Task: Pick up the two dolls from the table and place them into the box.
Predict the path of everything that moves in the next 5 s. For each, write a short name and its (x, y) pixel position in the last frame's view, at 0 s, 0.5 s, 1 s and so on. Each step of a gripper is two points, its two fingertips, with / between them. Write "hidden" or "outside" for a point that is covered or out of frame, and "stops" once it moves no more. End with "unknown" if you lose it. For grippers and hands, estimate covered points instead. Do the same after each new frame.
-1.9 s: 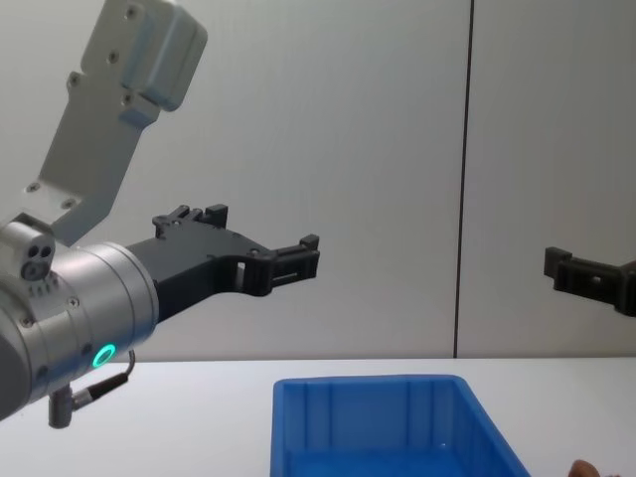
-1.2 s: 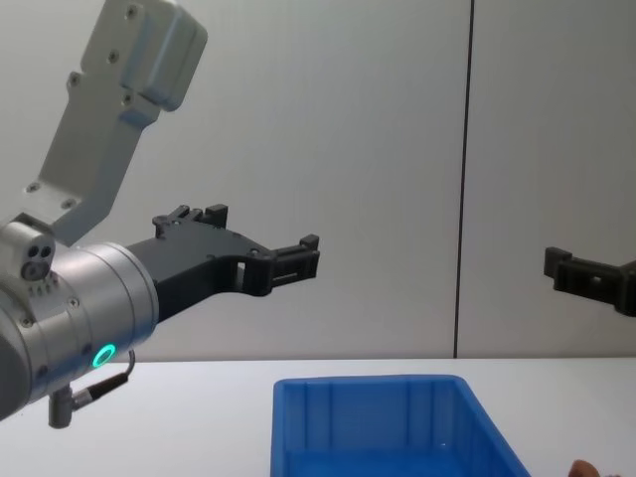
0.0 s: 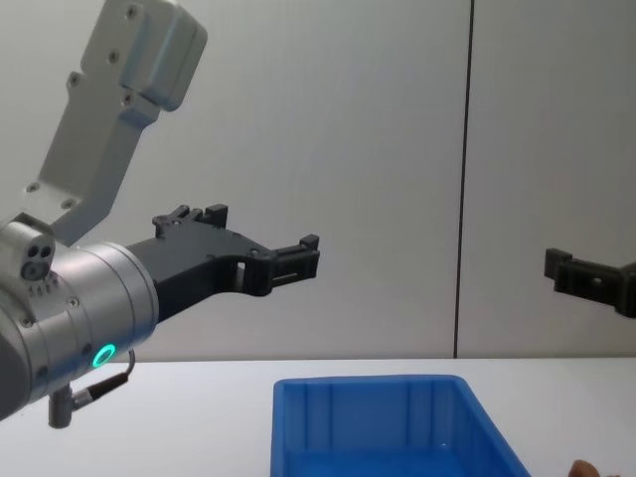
pink toy pig: hidden hidden hidden hidden hidden hidden (631, 452) (630, 451) (628, 403) (605, 316) (547, 264)
robot's right gripper: (550, 282)/outside outside outside outside outside outside outside outside outside (604, 367)/(631, 365) (534, 307)/(558, 306)

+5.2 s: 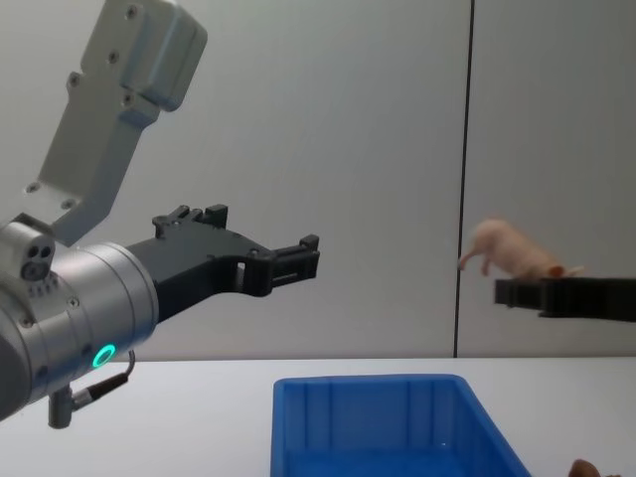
pink toy pig: (516, 254) (458, 306) (444, 400) (433, 475) stops
robot's right gripper: (503, 310)/(527, 309) (449, 362)/(473, 361) (414, 389)/(470, 383) (425, 361)/(496, 357) (517, 346)/(592, 349) (583, 432)/outside outside outside outside outside outside

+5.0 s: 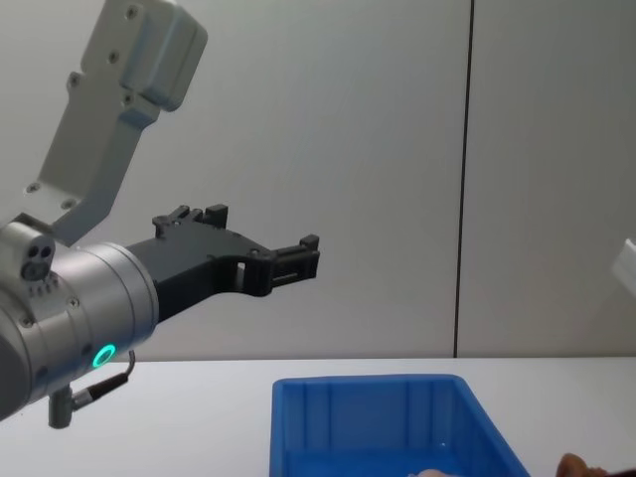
brown toy animal: (582, 471) (572, 468) (585, 410) (541, 338) hidden hidden hidden hidden hidden hidden hidden
robot's left gripper: (224, 222)/(308, 253) (224, 223)/(308, 253) (224, 222)/(308, 253) (224, 223)/(308, 253) (224, 222)/(308, 253) (224, 223)/(308, 253) (224, 223)/(308, 253) (224, 223)/(308, 253) (224, 223)/(308, 253) (211, 224)/(295, 254) (168, 273)/(253, 301)
robot's right gripper: outside outside (569, 436)/(605, 427) (532, 352)/(566, 344) (460, 358)/(493, 353) (392, 401)/(450, 397) (372, 401)/(444, 400) (432, 341)/(503, 344) (526, 310)/(601, 319) (634, 305)/outside outside

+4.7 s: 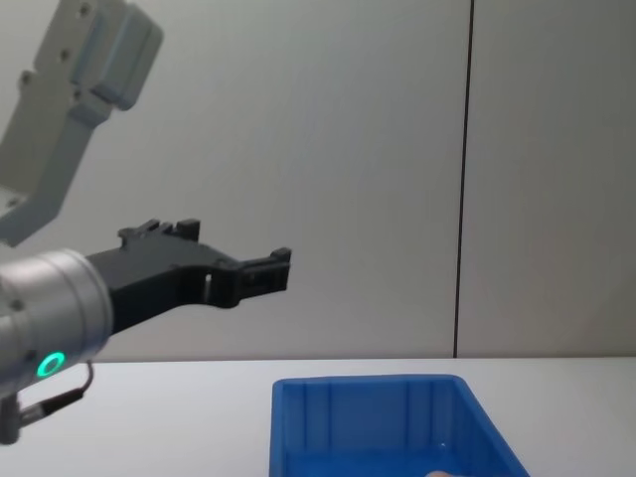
round blue toy: hidden hidden hidden hidden hidden hidden hidden hidden (162, 456) (168, 387) (223, 288)
robot's left gripper: (195, 238)/(279, 267) (149, 306)/(235, 333) (111, 396)/(197, 427) (98, 469)/outside outside outside outside outside outside (158, 385)/(174, 390) (213, 279)/(228, 282)

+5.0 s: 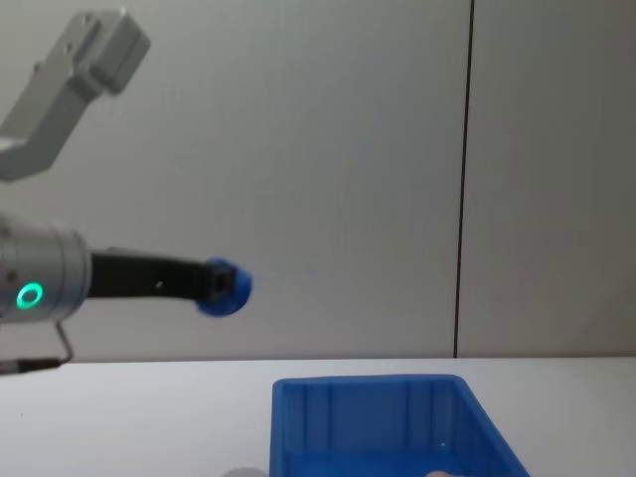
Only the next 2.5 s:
round blue toy: (223, 288) (294, 270) (316, 382) (331, 471) (324, 470) (320, 469)
robot's left gripper: (213, 279)/(228, 282) (283, 266)/(297, 267) (325, 329)/(338, 331) (327, 362)/(367, 368) (286, 333)/(355, 342) (233, 281)/(306, 288)

